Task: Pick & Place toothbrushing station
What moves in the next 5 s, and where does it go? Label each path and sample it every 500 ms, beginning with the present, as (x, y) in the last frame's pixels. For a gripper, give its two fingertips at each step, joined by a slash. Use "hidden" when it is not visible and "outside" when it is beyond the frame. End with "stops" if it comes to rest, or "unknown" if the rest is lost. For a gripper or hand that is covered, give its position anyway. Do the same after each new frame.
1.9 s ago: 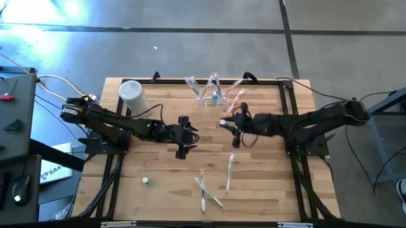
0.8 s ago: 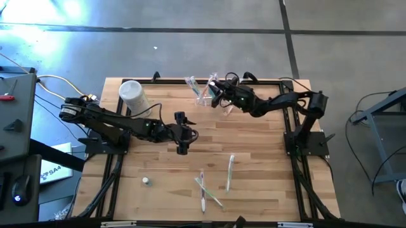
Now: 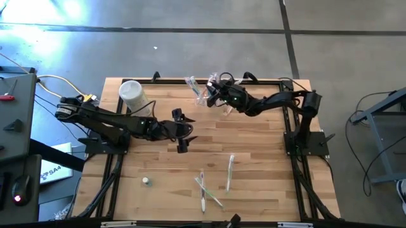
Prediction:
small toothpaste tube with white cap: (210, 87) (209, 89) (208, 92) (209, 96) (210, 99) stops
robot's left gripper: (196, 121)/(198, 136) (194, 121)/(197, 136) (194, 121)/(197, 136) (194, 121)/(197, 136) (191, 121)/(194, 136) (185, 130)/(186, 145) (184, 133)/(185, 148) stops
robot's right gripper: (206, 85)/(209, 83) (204, 88)/(206, 86) (206, 86)/(210, 84) (204, 87)/(208, 83) (202, 87)/(207, 81) (219, 108)/(221, 101) (245, 130)/(248, 125) (243, 163)/(240, 156) (229, 163)/(226, 156) (229, 168)/(227, 163) (233, 164)/(231, 161)

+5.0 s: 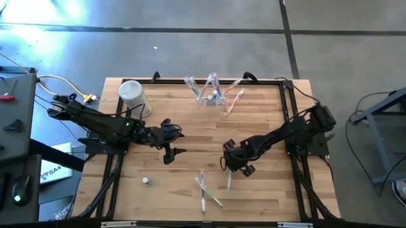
wrapped pale green toothbrush: (230, 173) (232, 172) (230, 170) (228, 157) (222, 144) (216, 135) (215, 133) (213, 135) stops
robot's left gripper: (185, 136)/(186, 150) (184, 136)/(186, 150) (184, 136)/(186, 150) (185, 136)/(186, 150) (195, 144)/(193, 158) (203, 140)/(202, 153) (205, 136)/(205, 149) (204, 139)/(204, 145) (204, 143)/(204, 144) (204, 140)/(204, 146) (206, 133)/(207, 144)
robot's right gripper: (233, 164)/(231, 161) (238, 164)/(236, 161) (239, 163)/(239, 162) (237, 150)/(237, 150) (228, 137)/(228, 137) (221, 130)/(221, 129) (221, 128)/(220, 128) (218, 130)/(218, 130) stops

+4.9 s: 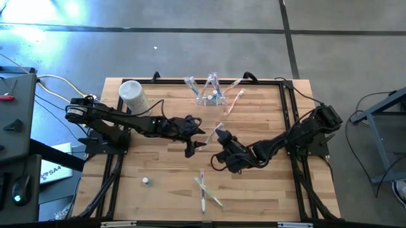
wrapped pale green toothbrush: (211, 136) (211, 136) (211, 136) (210, 136) (210, 136) (209, 136) (205, 132) (201, 128) (198, 132) (196, 143) (198, 144)
robot's left gripper: (206, 133)/(207, 144) (207, 130)/(208, 141) (209, 129)/(211, 140) (212, 130)/(214, 141) (213, 132)/(214, 140) (214, 134)/(214, 135) (214, 134)/(214, 135) (211, 132)/(211, 133) (205, 131)/(205, 132) (205, 144)/(205, 144) (207, 145)/(207, 146)
robot's right gripper: (216, 130)/(216, 130) (216, 129)/(216, 129) (216, 129)/(216, 129) (216, 130)/(216, 129) (215, 130)/(215, 130) (215, 130)/(215, 130) (215, 134)/(215, 134) (215, 137)/(215, 135) (215, 134)/(222, 126) (212, 154)/(216, 144) (202, 151)/(204, 141)

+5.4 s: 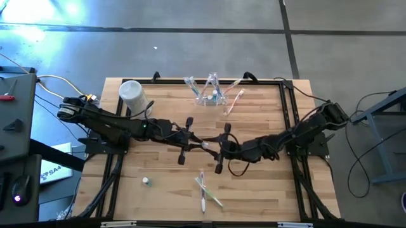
wrapped pale green toothbrush: (199, 145) (200, 146) (230, 125) (239, 107) (236, 99) (232, 94) (228, 90) stops
robot's left gripper: (208, 145)/(207, 146) (208, 142)/(207, 149) (204, 128)/(205, 140) (202, 127)/(204, 139) (201, 127)/(203, 139) (196, 126)/(198, 137) (194, 124)/(196, 136) (191, 125)/(193, 136) (178, 140)/(178, 152) (168, 165)/(168, 174) (153, 167)/(159, 172)
robot's right gripper: (200, 147)/(202, 140) (202, 146)/(202, 145) (230, 120)/(230, 120) (238, 102)/(238, 102) (235, 83)/(235, 82) (225, 86)/(225, 86) (224, 89)/(227, 87) (222, 89)/(229, 84) (229, 96)/(235, 89) (226, 116)/(229, 107) (225, 117)/(228, 108)

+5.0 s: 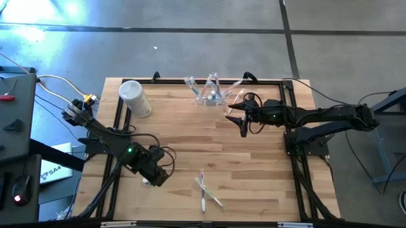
small teal toothpaste tube with white cap: (147, 182) (147, 182) hidden hidden hidden hidden hidden hidden hidden (177, 168) (194, 158)
robot's left gripper: (154, 166)/(160, 172) (149, 168)/(157, 170) (144, 177)/(152, 178) (143, 183)/(151, 183) (141, 181)/(149, 180) (140, 180)/(149, 180) (142, 181)/(151, 181) (143, 181)/(151, 181) (146, 179)/(150, 180) (157, 177)/(160, 180) (191, 153)/(192, 158)
robot's right gripper: (225, 117)/(228, 107) (223, 119)/(226, 110) (221, 122)/(223, 113) (221, 125)/(222, 115) (220, 125)/(221, 116) (220, 127)/(221, 117) (220, 129)/(221, 119) (220, 129)/(221, 119) (220, 129)/(221, 119) (223, 140)/(221, 130) (215, 158)/(211, 149)

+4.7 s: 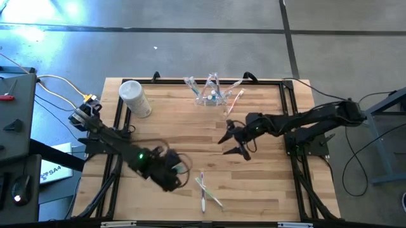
small teal toothpaste tube with white cap: (177, 168) (201, 155) (208, 152) (209, 150) (210, 150) (213, 150) (213, 151) (213, 153) (211, 151) stops
robot's left gripper: (175, 167)/(177, 170) (200, 149)/(200, 154) (207, 149)/(206, 153) (209, 149)/(209, 153) (209, 147)/(209, 156) (205, 142)/(206, 154) (203, 145)/(202, 159) (197, 134)/(197, 146) (203, 142)/(200, 155) (207, 140)/(204, 153) (209, 139)/(206, 152)
robot's right gripper: (223, 153)/(218, 144) (210, 153)/(207, 143) (209, 155)/(207, 144) (209, 155)/(207, 147) (208, 151)/(208, 149) (209, 150)/(209, 147) (211, 150)/(211, 147) (212, 153)/(212, 151) (210, 151)/(210, 148) stops

